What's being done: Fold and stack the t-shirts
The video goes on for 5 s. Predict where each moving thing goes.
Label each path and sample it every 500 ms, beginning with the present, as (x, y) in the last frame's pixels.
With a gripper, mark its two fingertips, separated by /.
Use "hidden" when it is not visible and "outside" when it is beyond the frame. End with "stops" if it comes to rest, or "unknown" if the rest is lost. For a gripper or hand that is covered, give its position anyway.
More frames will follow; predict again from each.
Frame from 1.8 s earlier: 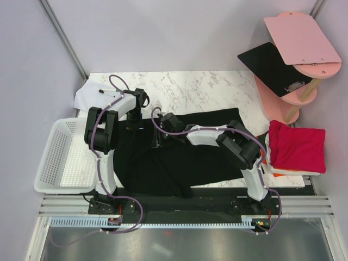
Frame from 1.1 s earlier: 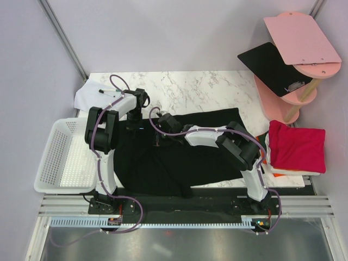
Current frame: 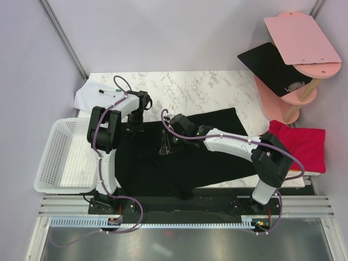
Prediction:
black t-shirt: (182, 153) (182, 153) (182, 153) (184, 142) (186, 133) stops
robot's left gripper: (132, 140)/(132, 140) (132, 140)/(132, 140) (132, 139)/(132, 139) (135, 131)/(135, 131) (141, 115)/(141, 115) (135, 114)/(151, 110) (144, 136)/(156, 128) (148, 133)/(154, 129) (148, 121)/(148, 121) (144, 124)/(148, 122) (144, 144)/(158, 140)
robot's right gripper: (160, 153)/(164, 152) (193, 126)/(193, 126) (205, 125)/(205, 125) (210, 116)/(210, 116) (214, 105)/(214, 105) (221, 94)/(226, 95) (224, 112)/(230, 112) (223, 116)/(229, 116) (220, 118)/(226, 119) (216, 122)/(225, 123) (222, 128)/(235, 130)

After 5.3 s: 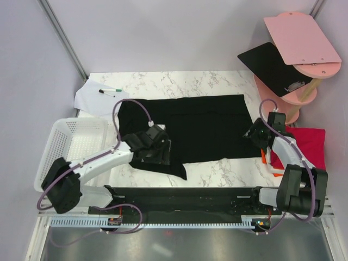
robot's left gripper: (154, 161)/(169, 162) (168, 171)/(182, 176) (165, 167)/(180, 173) (162, 163)/(178, 168) (165, 167)/(180, 173) (167, 170)/(182, 177) (166, 167)/(184, 175) (160, 164)/(178, 169) (145, 158)/(163, 157) (146, 138)/(146, 138) (142, 135)/(142, 135)
robot's right gripper: (243, 135)/(253, 143) (251, 146)/(256, 156) (247, 153)/(252, 163) (248, 151)/(253, 160) (252, 152)/(253, 152) (251, 150)/(254, 154) (240, 139)/(253, 147) (228, 127)/(247, 129) (201, 128)/(216, 126) (197, 124)/(197, 124) (194, 123)/(194, 123)

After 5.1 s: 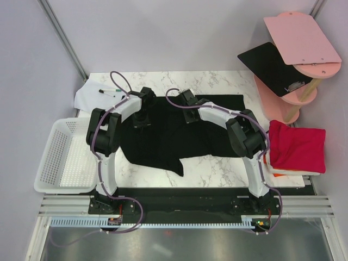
black t-shirt: (184, 130) (182, 121) (181, 121) (181, 121) (181, 121) (181, 121) (181, 121) (181, 120) (184, 119) (188, 116) (188, 116)
robot's left gripper: (141, 132)/(141, 132) (142, 117)/(142, 117) (133, 122)/(147, 118) (128, 155)/(142, 150) (124, 157)/(138, 150) (132, 157)/(142, 151) (138, 158)/(148, 153) (139, 151)/(148, 146) (145, 141)/(145, 141) (159, 109)/(159, 109) (150, 117)/(161, 112)
robot's right gripper: (191, 120)/(191, 120) (190, 112)/(190, 112) (180, 117)/(180, 116) (154, 163)/(162, 155) (151, 158)/(159, 152) (177, 152)/(186, 147) (199, 127)/(211, 126) (200, 131)/(212, 129) (201, 133)/(214, 131) (197, 140)/(210, 137) (188, 143)/(202, 140)

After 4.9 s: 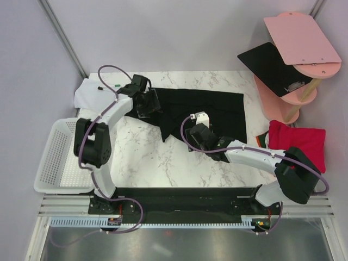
black t-shirt: (188, 116) (188, 116) (188, 116) (189, 115) (189, 115) (189, 115) (188, 115) (187, 116) (186, 117) (180, 121) (178, 126)
robot's left gripper: (150, 116)/(162, 111) (155, 143)/(163, 139) (165, 138)/(165, 138) (174, 98)/(178, 96) (162, 118)/(174, 113) (162, 121)/(172, 117) (168, 120)/(170, 119) (167, 114)/(167, 114) (152, 122)/(152, 122) (139, 152)/(139, 152) (135, 167)/(135, 167)
robot's right gripper: (189, 143)/(203, 140) (181, 137)/(194, 134) (188, 131)/(201, 130) (191, 133)/(205, 132) (193, 137)/(206, 135) (195, 139)/(209, 138) (197, 138)/(210, 137) (197, 138)/(213, 137) (208, 133)/(225, 135) (223, 141)/(239, 148) (224, 157)/(238, 167)

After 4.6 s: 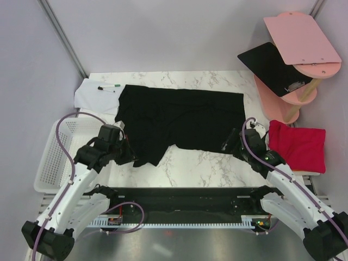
black t-shirt: (178, 122) (177, 127) (177, 127) (177, 127) (177, 126) (178, 123) (178, 120) (178, 116) stops
robot's left gripper: (138, 158)/(138, 158) (135, 167)/(135, 167) (134, 168)/(134, 168) (134, 170)/(134, 170) (131, 164)/(131, 164) (136, 144)/(136, 144) (139, 122)/(139, 122) (133, 106)/(133, 106) (131, 101)/(131, 101) (134, 92)/(134, 92) (137, 89)/(141, 86)
robot's right gripper: (223, 145)/(239, 153) (225, 158)/(239, 168) (231, 155)/(244, 166) (238, 153)/(238, 153) (237, 151)/(237, 151) (238, 135)/(238, 135) (236, 128)/(236, 128) (235, 118)/(235, 118) (234, 114)/(234, 114) (232, 113)/(232, 113) (224, 108)/(241, 112)

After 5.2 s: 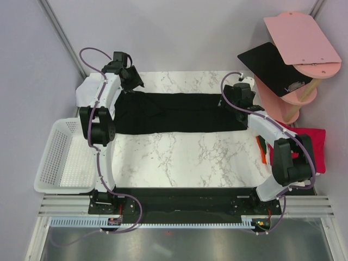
black t-shirt: (178, 113) (178, 113) (178, 113) (178, 113) (178, 113) (178, 113) (178, 113) (178, 113) (180, 116) (181, 118) (182, 120)
robot's left gripper: (135, 92)/(144, 86) (138, 108)/(146, 103) (146, 113)/(154, 108) (146, 116)/(154, 112) (153, 115)/(153, 115) (157, 88)/(157, 88) (157, 98)/(162, 94) (146, 117)/(146, 117) (140, 128)/(140, 128) (140, 123)/(140, 123) (145, 106)/(145, 106)
robot's right gripper: (223, 101)/(239, 105) (222, 111)/(239, 115) (223, 111)/(240, 115) (223, 111)/(239, 115) (223, 112)/(239, 116) (223, 116)/(240, 120) (222, 110)/(238, 113) (223, 102)/(223, 102) (223, 103)/(223, 103) (225, 111)/(225, 111) (222, 138)/(222, 138)

